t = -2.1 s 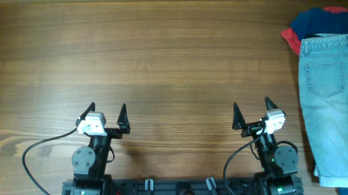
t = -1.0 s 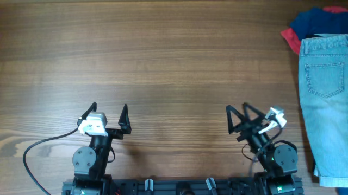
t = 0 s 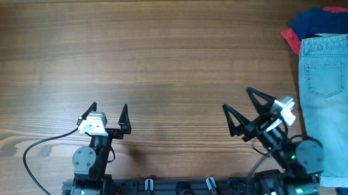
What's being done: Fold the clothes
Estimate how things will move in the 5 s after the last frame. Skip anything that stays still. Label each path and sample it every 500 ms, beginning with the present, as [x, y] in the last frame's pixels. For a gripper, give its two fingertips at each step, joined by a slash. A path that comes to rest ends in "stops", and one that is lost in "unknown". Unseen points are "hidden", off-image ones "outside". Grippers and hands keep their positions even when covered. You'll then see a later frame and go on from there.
light blue denim shorts: [328, 108] [328, 108] [328, 108] [328, 108] [328, 108] [328, 108] [327, 106] [301, 92] [219, 79] [183, 94] [182, 94]
right gripper: [225, 105]/[249, 89] [283, 50]/[308, 48] [295, 46]/[318, 44] [296, 43]/[318, 41] [297, 43]/[315, 41] [304, 43]/[315, 42] [306, 41]/[310, 40] [271, 37]/[275, 36] [159, 51]/[161, 48] [133, 81]/[136, 73] [196, 66]/[199, 51]

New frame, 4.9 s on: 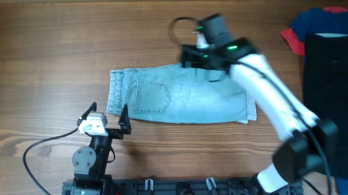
light blue denim shorts: [182, 94] [182, 94] [182, 94] [182, 94] [182, 94] [182, 94] [183, 94] [186, 94] [173, 90] [162, 82] [159, 78]
left gripper: [95, 102]/[126, 104] [95, 102]/[126, 104] [95, 102]/[126, 104] [108, 96]/[139, 112] [114, 68]/[121, 87] [107, 71]/[118, 83] [109, 82]/[120, 93] [120, 95]/[124, 100] [109, 96]/[111, 99] [109, 79]/[110, 82] [117, 68]/[118, 73]
right gripper: [183, 63]/[184, 47] [249, 81]/[258, 66] [243, 87]/[256, 72] [256, 84]/[251, 75] [268, 92]/[253, 71] [270, 94]/[253, 70] stops

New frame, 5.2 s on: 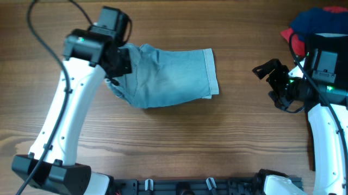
light blue denim shorts: [160, 77] [141, 81] [139, 82] [144, 82] [152, 82] [155, 82] [156, 82] [156, 82] [156, 81] [132, 64] [75, 59]
left gripper: [122, 66]/[123, 70] [109, 67]/[110, 72] [133, 70]/[133, 75] [152, 72]/[152, 76] [162, 72]/[162, 77] [173, 68]/[170, 81] [136, 57]/[138, 75] [130, 55]/[132, 71] [146, 62]/[145, 71] [119, 54]/[120, 59] [58, 64]/[59, 68]

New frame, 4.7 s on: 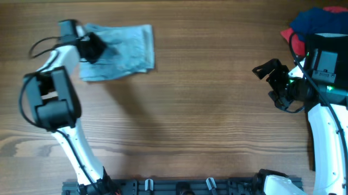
light blue denim shorts: [116, 53] [48, 63] [47, 63] [47, 64] [50, 54] [53, 45] [56, 37] [56, 38] [55, 38] [55, 36] [58, 31]
left gripper: [101, 48]/[102, 52] [29, 74]/[30, 79] [7, 79]/[12, 97] [20, 94]/[25, 111] [37, 80]/[39, 95] [55, 66]/[54, 80] [63, 57]/[60, 69] [42, 63]/[43, 71] [34, 64]/[38, 69] [37, 59]/[40, 63] [42, 52]/[46, 57]

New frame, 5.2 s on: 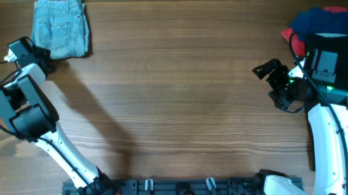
left gripper: [45, 50]/[49, 54] [44, 49]/[49, 53] [42, 52]/[45, 60] [35, 60]/[37, 78] [40, 48]/[38, 73] [58, 74]/[66, 88] [75, 127]/[105, 123] [78, 138]/[113, 131] stops
right gripper: [270, 94]/[253, 70] [270, 94]/[253, 70] [270, 94]/[253, 70] [270, 94]/[253, 70] [270, 94]/[253, 70] [273, 96]/[258, 71] [278, 100]/[265, 72] [276, 105]/[291, 105] [286, 110]/[309, 123] [289, 111]/[315, 128] [258, 98]/[289, 100]

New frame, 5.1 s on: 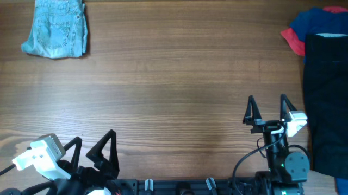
left gripper: [78, 138]/[113, 131] [78, 138]/[113, 131] [78, 138]/[113, 131] [82, 133]/[115, 127] [93, 120]/[121, 117] [101, 107]/[126, 106] [93, 106]/[120, 103] [87, 105]/[115, 101] stops
right gripper: [251, 96]/[283, 94] [244, 99]/[275, 97] stops

